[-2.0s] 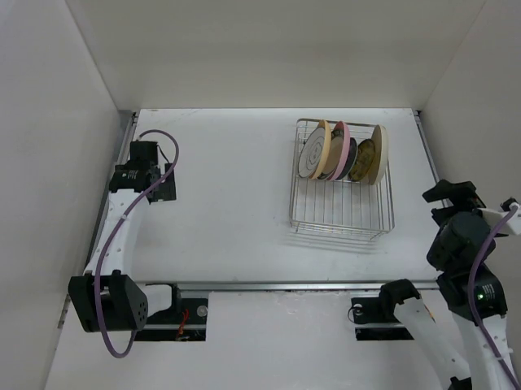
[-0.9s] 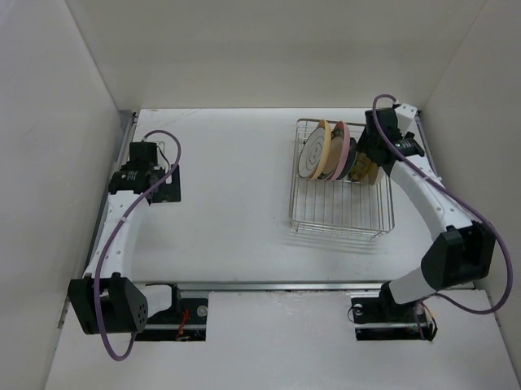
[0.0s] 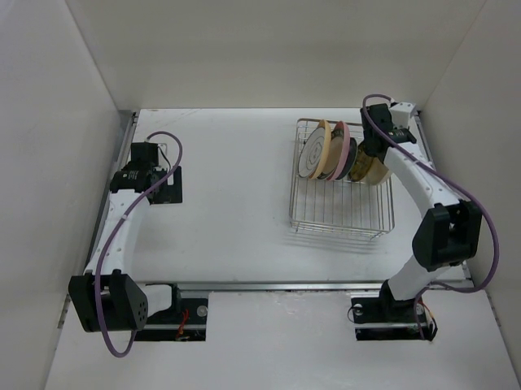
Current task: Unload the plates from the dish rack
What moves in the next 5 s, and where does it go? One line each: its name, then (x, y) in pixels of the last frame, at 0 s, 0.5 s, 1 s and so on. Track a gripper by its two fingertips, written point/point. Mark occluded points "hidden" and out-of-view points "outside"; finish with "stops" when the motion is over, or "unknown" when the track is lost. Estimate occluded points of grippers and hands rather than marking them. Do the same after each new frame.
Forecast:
cream plate: (380, 156) (400, 102) (293, 123) (223, 186) (217, 205) (218, 202) (222, 208) stops
small yellow patterned plate: (361, 160) (363, 162) (363, 162) (363, 162) (363, 162) (363, 162) (363, 162) (363, 162) (363, 162) (365, 160) (366, 145)
robot's left gripper: (141, 200)/(175, 199) (143, 200)/(177, 200) (162, 202)/(193, 204) (176, 201)/(204, 205) (186, 204)/(189, 205) (189, 201)/(192, 201) (196, 206)/(198, 206) (189, 211)/(206, 208) (174, 194)/(193, 193) stops
robot's right gripper: (400, 154)/(400, 154) (431, 114)/(431, 114) (319, 125)/(319, 125) (251, 175)/(251, 175) (243, 191)/(243, 191) (242, 184)/(259, 179) (299, 143)/(327, 146) (375, 140)/(402, 154) (380, 153)/(390, 159) (371, 161)/(381, 166) (393, 146)/(394, 147)

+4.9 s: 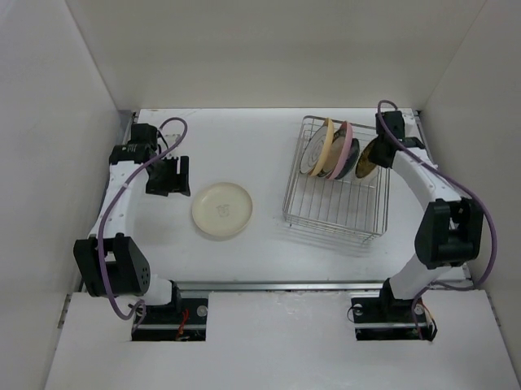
small yellow patterned plate: (369, 158) (359, 117) (269, 169) (228, 197) (219, 199) (175, 186) (164, 190) stops
small blue patterned plate: (347, 158) (347, 158) (347, 158) (347, 158) (347, 158) (347, 158) (347, 158) (347, 158) (347, 158) (358, 152) (361, 143)
robot's left gripper: (169, 194)/(189, 193) (175, 191)/(197, 193) (185, 188)/(207, 195) (200, 197)/(206, 198) (201, 197)/(204, 198) (147, 182)/(149, 180) (151, 200)/(155, 197) (148, 210)/(159, 198) (134, 197)/(149, 188) (136, 206)/(152, 198) (139, 201)/(158, 195)
robot's right gripper: (379, 160)/(380, 161) (397, 111)/(399, 112) (259, 188)/(260, 187) (228, 199)/(229, 198) (225, 193)/(233, 186) (266, 156)/(286, 153) (335, 130)/(362, 138) (360, 140)/(383, 152) (356, 152)/(369, 159) (357, 159)/(358, 160) (396, 135)/(398, 136)

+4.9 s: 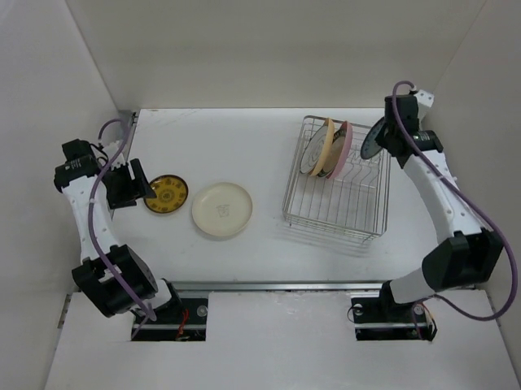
small blue patterned plate: (374, 137) (296, 171) (225, 205) (221, 209) (219, 207) (173, 192) (163, 192) (169, 193) stops
robot's left gripper: (137, 202)/(156, 195) (173, 195)/(192, 196) (189, 190)/(208, 194) (199, 200)/(203, 201) (201, 204)/(204, 205) (158, 193)/(160, 191) (152, 200)/(154, 198) (151, 211)/(161, 201) (136, 200)/(150, 192) (132, 205)/(149, 198) (134, 211)/(151, 205)
robot's right gripper: (387, 138)/(389, 139) (341, 135)/(343, 135) (235, 196)/(236, 195) (223, 201)/(224, 200) (220, 199)/(227, 193) (235, 167)/(252, 159) (247, 175)/(265, 167) (250, 173)/(269, 164) (315, 132)/(343, 140) (342, 132)/(361, 139) (349, 142)/(355, 144)

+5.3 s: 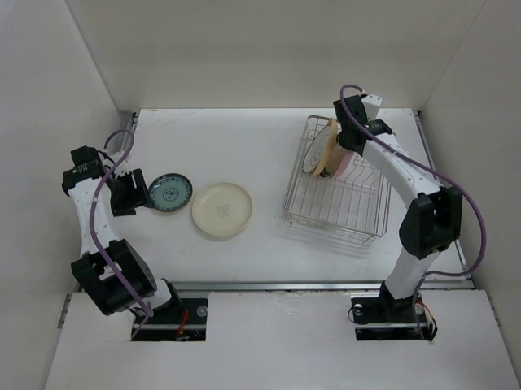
pink plate: (345, 151) (357, 133) (357, 110) (267, 166) (224, 202) (222, 208) (220, 207) (222, 214) stops
robot's left gripper: (136, 211)/(153, 205) (137, 213)/(155, 207) (165, 206)/(187, 207) (177, 201)/(199, 206) (187, 201)/(203, 205) (195, 207)/(197, 207) (190, 205)/(193, 205) (188, 210)/(198, 211) (185, 204)/(200, 206) (162, 188)/(193, 192) (160, 188)/(191, 185)
robot's right gripper: (353, 142)/(359, 144) (379, 128)/(382, 129) (379, 112)/(383, 113) (261, 171)/(264, 170) (236, 184)/(238, 183) (234, 191)/(236, 190) (228, 187)/(243, 182) (247, 164)/(267, 160) (279, 144)/(305, 145) (338, 137)/(363, 147) (340, 144)/(364, 154)

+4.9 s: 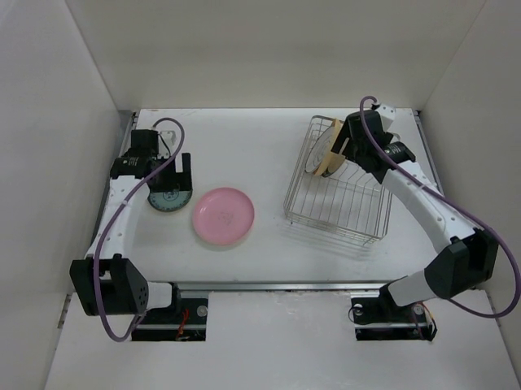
white plate with green lettered rim: (339, 154) (339, 154) (338, 154) (338, 154) (348, 141) (333, 138) (242, 191) (231, 189) (225, 171) (223, 138) (229, 145)
robot's left gripper: (160, 189)/(191, 187) (164, 185)/(195, 183) (159, 187)/(190, 184) (159, 190)/(191, 187) (159, 189)/(190, 187) (173, 190)/(202, 191) (185, 193)/(210, 197) (202, 196)/(207, 197) (201, 180)/(205, 180) (203, 140)/(205, 139) (212, 152)/(214, 150)
robot's right gripper: (340, 145)/(364, 155) (341, 146)/(364, 156) (333, 155)/(352, 162) (342, 150)/(352, 154) (365, 144)/(367, 144) (338, 133)/(340, 133) (247, 188)/(248, 187) (234, 188)/(235, 188) (230, 174)/(240, 167) (280, 130)/(304, 132) (301, 139)/(326, 145)

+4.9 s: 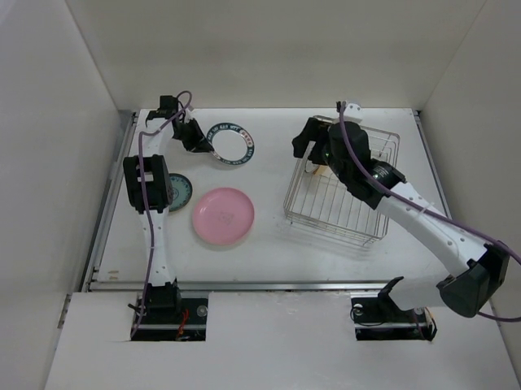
light orange plate: (328, 147) (328, 147) (328, 147) (329, 148) (331, 149) (334, 149) (340, 130) (352, 116) (276, 158) (228, 205) (227, 213)
robot's left gripper: (212, 151)/(214, 150) (201, 167)/(213, 160) (186, 168)/(202, 163) (169, 170)/(187, 166) (169, 170)/(187, 168) (169, 171)/(188, 169) (171, 171)/(189, 170) (175, 170)/(193, 169) (164, 166)/(184, 167) (138, 180)/(161, 179) (137, 180)/(160, 179)
robot's right gripper: (295, 139)/(319, 144) (330, 131)/(355, 142) (330, 136)/(351, 144) (336, 141)/(341, 142) (339, 141)/(344, 143) (343, 140)/(348, 142) (360, 127)/(364, 128) (382, 119)/(384, 120) (296, 129)/(298, 129) (241, 194)/(243, 194) (237, 200)/(246, 197)

